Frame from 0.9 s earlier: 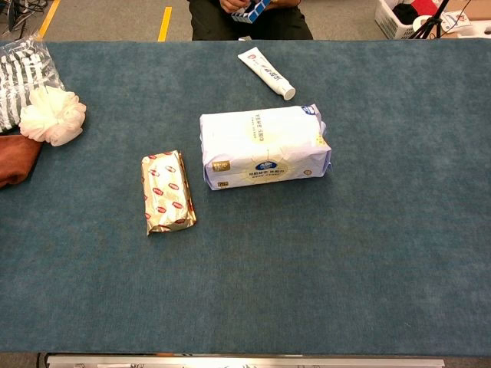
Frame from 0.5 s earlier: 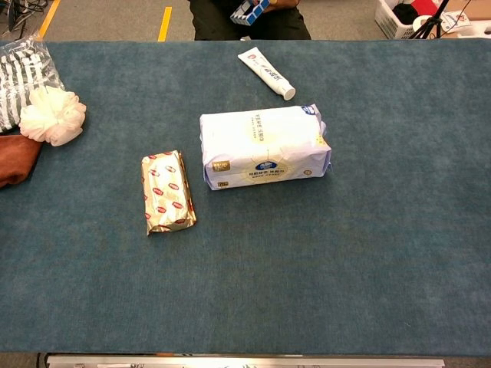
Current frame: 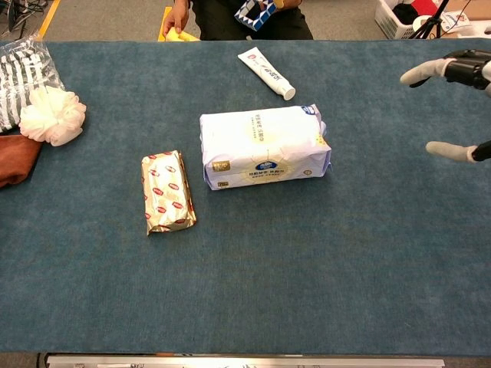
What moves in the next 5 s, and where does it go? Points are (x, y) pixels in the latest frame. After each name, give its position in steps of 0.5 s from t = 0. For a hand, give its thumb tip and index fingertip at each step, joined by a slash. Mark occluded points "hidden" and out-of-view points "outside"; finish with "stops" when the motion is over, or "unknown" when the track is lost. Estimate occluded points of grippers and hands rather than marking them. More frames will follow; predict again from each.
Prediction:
blue and white snake puzzle: (255, 11) (255, 7) (225, 20) hidden hidden hidden hidden hidden hidden hidden hidden
yellow plush toy: (278, 1) (279, 0) (281, 0) (281, 1) (279, 1) (277, 2) (269, 5) (250, 7) (249, 11) stops
five-fingered robot hand: (427, 147)/(401, 81) (394, 148)/(366, 87) (362, 156)/(336, 104) (336, 159)/(313, 114) (329, 160)/(316, 130) (320, 154)/(317, 139) (305, 143)/(307, 137) (301, 146)/(303, 142) (301, 155)/(303, 149) (303, 145)/(305, 141) (301, 146)/(302, 143)
human hand on the left: (179, 31)/(166, 34) (216, 15)/(217, 28) (206, 18)/(201, 29) (194, 32)/(185, 40) outside outside outside (226, 23)/(230, 33) (243, 4)/(249, 30) stops
human hand on the right: (280, 2)/(271, 9) (278, 1)/(269, 8) (274, 1)/(263, 8) (271, 2)/(260, 7) (268, 2)/(259, 8) (266, 4)/(258, 10) (272, 5)/(265, 15) (269, 3)/(263, 18) (269, 2)/(263, 18) stops

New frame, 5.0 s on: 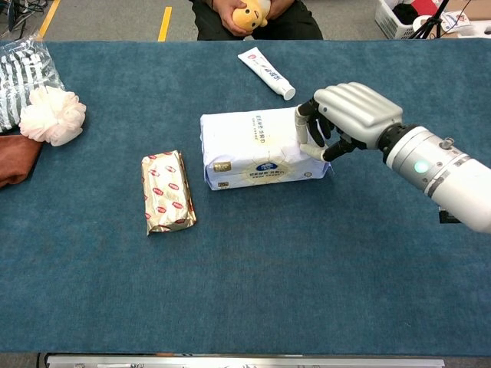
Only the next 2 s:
yellow plush toy: (251, 13) (256, 13) (261, 11) (265, 11) (270, 13)
five-fingered robot hand: (301, 146)/(302, 143) (303, 150)/(305, 146) (315, 135)/(319, 130) (463, 89)/(458, 35) outside
human hand on the left: (245, 5)/(251, 32) (243, 3)/(248, 30) (241, 2)/(246, 25) stops
human hand on the right: (272, 3)/(267, 19) (281, 4)/(270, 24) (290, 5)/(275, 26) (291, 7)/(275, 28) (292, 10)/(276, 30)

